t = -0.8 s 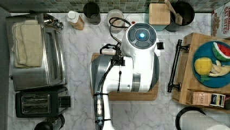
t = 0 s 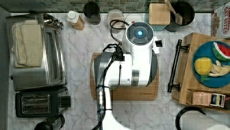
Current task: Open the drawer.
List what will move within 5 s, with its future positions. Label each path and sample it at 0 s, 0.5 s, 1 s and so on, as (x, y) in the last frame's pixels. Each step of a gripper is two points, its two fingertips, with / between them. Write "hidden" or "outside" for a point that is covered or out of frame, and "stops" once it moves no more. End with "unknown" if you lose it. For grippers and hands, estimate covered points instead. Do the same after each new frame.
gripper: (139, 64)/(124, 53) (149, 56)/(132, 53) (164, 57)/(148, 54) (177, 60)/(161, 57) (177, 55)/(161, 52) (180, 61)/(164, 58) (185, 62)/(169, 57) (181, 64)/(166, 58) (179, 64)/(165, 60) (178, 70)/(164, 65) (176, 70)/(163, 65)

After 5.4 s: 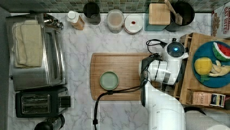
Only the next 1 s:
wooden drawer with black handle: (200, 70) (187, 67) (170, 64)
gripper: (172, 66)/(158, 61) (158, 62)/(146, 56) (142, 59)/(129, 52)

